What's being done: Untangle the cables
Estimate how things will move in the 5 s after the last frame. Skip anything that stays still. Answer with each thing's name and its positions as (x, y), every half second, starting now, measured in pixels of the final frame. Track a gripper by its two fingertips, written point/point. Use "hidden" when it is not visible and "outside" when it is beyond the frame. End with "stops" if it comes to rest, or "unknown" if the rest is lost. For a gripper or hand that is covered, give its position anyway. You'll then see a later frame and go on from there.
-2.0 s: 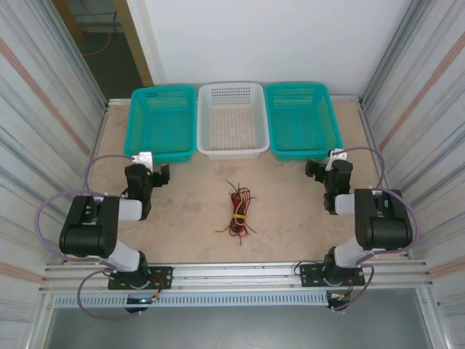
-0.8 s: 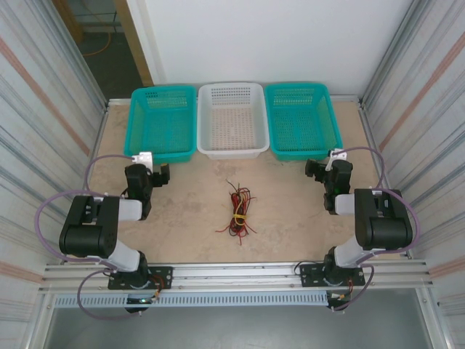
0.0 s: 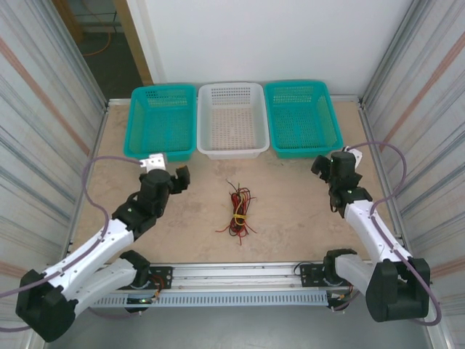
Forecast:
red and black cable bundle: (238, 212) (238, 212) (238, 212) (238, 212) (240, 212) (234, 164) (223, 164) (212, 163) (209, 157) (217, 139) (215, 121)
yellow cable: (239, 214) (239, 214) (239, 214) (239, 214) (240, 214) (235, 169) (224, 169) (212, 169) (210, 162) (220, 144) (221, 128)
yellow cable: (239, 207) (239, 207) (239, 207) (239, 207) (240, 208) (233, 160) (221, 161) (209, 162) (205, 157) (212, 139) (211, 121)
black cable: (238, 211) (238, 211) (238, 211) (238, 211) (240, 211) (232, 163) (222, 162) (211, 162) (209, 156) (216, 139) (214, 121)
robot's left gripper: (158, 171)/(182, 167) (206, 198)/(229, 204) (191, 183)/(213, 182) (185, 192)/(206, 191) (190, 196)/(212, 194) (196, 154)/(215, 148) (205, 161)/(219, 152) (211, 154)/(215, 150) (211, 147)/(213, 145) (224, 127)/(224, 125) (219, 104)/(218, 102)
robot's right gripper: (323, 161)/(347, 173) (269, 193)/(296, 194) (238, 217)/(264, 211) (247, 218)/(257, 216) (249, 215)/(249, 215) (247, 172)/(247, 171) (228, 167)/(228, 166) (221, 168)/(221, 167) (227, 155)/(227, 155) (231, 135)/(232, 135) (219, 149)/(219, 149)

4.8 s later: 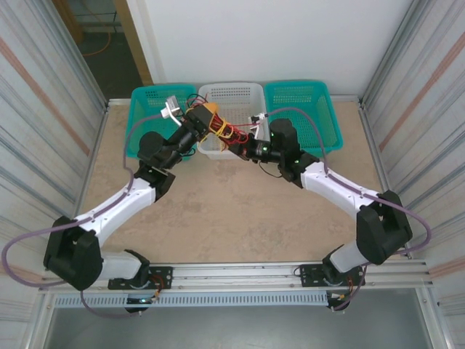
red and black cable bundle: (219, 126) (209, 115) (199, 133) (192, 148) (196, 146) (197, 128) (185, 108) (183, 121) (195, 146) (203, 146) (192, 118)
yellow cable: (224, 131) (216, 124) (210, 136) (207, 145) (214, 144) (206, 141) (193, 133) (199, 137) (224, 137) (229, 136) (213, 134)
yellow cable: (214, 124) (206, 116) (195, 134) (187, 148) (191, 146) (193, 130) (180, 111) (179, 123) (191, 147) (197, 147) (186, 121)
black cable: (218, 125) (209, 115) (198, 133) (190, 148) (194, 145) (196, 128) (184, 108) (181, 120) (194, 145) (202, 145) (191, 118)
robot's left gripper: (217, 108)/(217, 106) (207, 98)/(207, 97) (190, 112)/(191, 111) (192, 137)/(193, 137) (197, 127)/(197, 128) (209, 121)/(209, 121) (180, 87)/(182, 87) (180, 106)/(182, 105) (198, 133)/(199, 133) (207, 133)/(206, 134) (201, 100)/(199, 101)
robot's right gripper: (225, 144)/(225, 144) (213, 163)/(213, 163) (215, 165)/(215, 165) (243, 111)/(243, 111) (256, 119)/(256, 119) (225, 153)/(225, 154) (206, 169)/(207, 169) (233, 139)/(234, 139) (271, 94)/(271, 94) (286, 96)/(286, 96) (239, 140)/(239, 140)

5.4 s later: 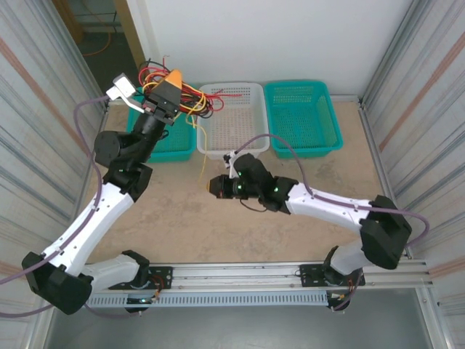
red and black cable bundle: (180, 92) (157, 95) (151, 119) (164, 152) (189, 180) (232, 198) (237, 191) stops
yellow cable: (197, 133) (200, 120) (222, 111) (282, 88) (307, 79) (280, 92) (262, 115) (247, 121) (232, 127) (208, 118) (182, 105)
yellow cable: (174, 96) (155, 98) (151, 122) (163, 156) (188, 181) (232, 193) (239, 184) stops
black cable: (179, 92) (156, 95) (150, 119) (163, 152) (189, 180) (234, 198) (239, 192) stops
robot's left gripper: (177, 72)/(178, 72) (143, 74)/(145, 72) (145, 105)/(147, 103) (144, 143)/(146, 141) (194, 175)/(196, 174) (211, 183)/(231, 175) (186, 160)/(203, 155) (217, 121)/(225, 113) (207, 124)/(212, 114) (212, 126)/(214, 121) (198, 115)/(198, 114)
robot's right gripper: (209, 185)/(209, 185) (212, 182)/(213, 182) (294, 110)/(294, 110) (350, 79)/(351, 79) (319, 81)/(319, 81) (309, 87)/(310, 87) (284, 99)/(284, 99) (243, 121)/(243, 120) (232, 124)/(233, 124) (221, 131)/(222, 130) (221, 140)/(238, 131)

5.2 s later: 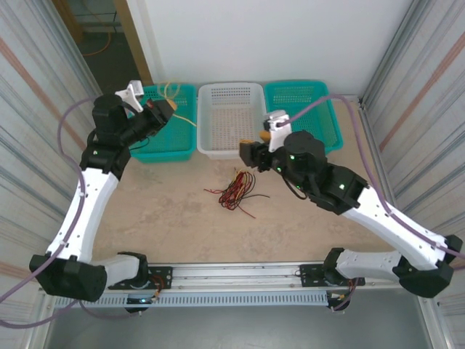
red and black cable bundle: (237, 191) (237, 191) (237, 191) (237, 191) (237, 191) (237, 191) (237, 192) (229, 198) (226, 195) (219, 196) (213, 196)
yellow cable: (171, 100) (160, 98) (166, 97) (166, 103) (167, 108) stops
yellow cable: (239, 184) (239, 184) (239, 184) (239, 184) (239, 184) (239, 184) (239, 185) (232, 184) (232, 168) (235, 154) (238, 147)
black cable: (239, 192) (239, 192) (239, 192) (239, 192) (239, 192) (239, 192) (239, 192) (235, 200) (232, 194) (224, 192) (219, 193)
robot's left gripper: (176, 106)/(176, 106) (170, 113)/(170, 113) (169, 110)/(169, 110) (162, 124)/(178, 124) (165, 114)/(182, 115) (187, 179)/(199, 177) (194, 197)/(209, 196) (207, 185)/(224, 190) (214, 177)/(227, 182) (216, 183)/(229, 188) (204, 152)/(223, 164)
robot's right gripper: (243, 141)/(260, 134) (256, 150)/(270, 146) (258, 152)/(271, 149) (258, 151)/(271, 149) (251, 165)/(265, 163) (228, 178)/(243, 175) (234, 175)/(235, 174) (233, 164)/(234, 163) (237, 153)/(238, 153) (248, 139)/(249, 139) (255, 135)/(255, 135)

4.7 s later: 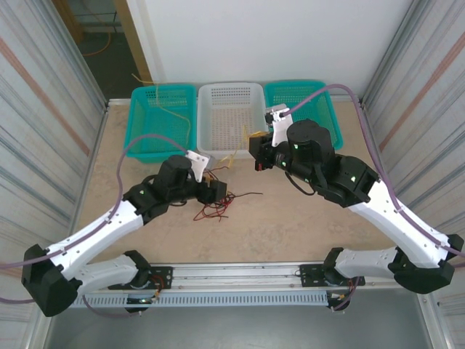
yellow cable: (237, 149) (238, 145) (238, 145) (235, 143) (250, 137) (169, 148) (142, 83) (153, 89) (159, 115) (163, 123) (163, 123)
robot's left gripper: (214, 181)/(227, 187) (206, 147)/(225, 159) (218, 155)/(234, 164) (220, 155)/(229, 160) (206, 154)/(207, 155) (166, 157)/(167, 156) (135, 93)/(135, 93) (148, 102)/(148, 102) (145, 120)/(160, 111) (163, 125)/(181, 122) (174, 188)/(188, 187)
robot's right gripper: (250, 138)/(251, 138) (255, 135)/(255, 135) (253, 138)/(253, 138) (249, 138)/(250, 138) (300, 122)/(301, 122) (301, 119)/(312, 122) (283, 125)/(296, 128) (274, 136)/(287, 138) (270, 140)/(282, 142) (253, 157)/(265, 158) (231, 185)/(243, 185)

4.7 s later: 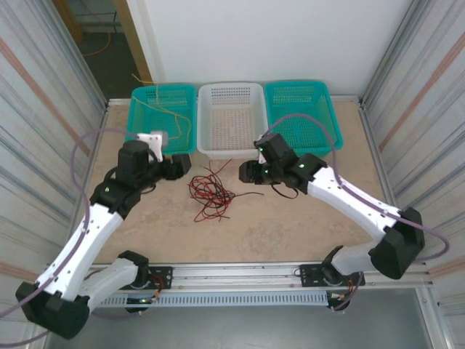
black cable: (219, 193) (219, 193) (219, 192) (219, 192) (220, 191) (221, 189) (229, 173) (239, 154) (249, 140) (282, 116) (308, 112)
robot's left gripper: (172, 157)/(189, 157) (176, 196)/(189, 193) (182, 196)/(194, 193) (182, 192)/(195, 189) (182, 191)/(196, 187) (184, 191)/(198, 187) (212, 190)/(226, 191) (225, 184)/(237, 187) (235, 180)/(236, 180) (207, 173)/(224, 178) (191, 171)/(209, 170)
robot's right gripper: (242, 173)/(254, 174) (226, 185)/(238, 185) (223, 185)/(231, 185) (222, 189)/(232, 187) (218, 183)/(225, 182) (227, 185)/(228, 185) (242, 162)/(242, 162) (250, 141)/(250, 141) (258, 131)/(259, 131) (298, 91)/(298, 91) (323, 84)/(326, 85)

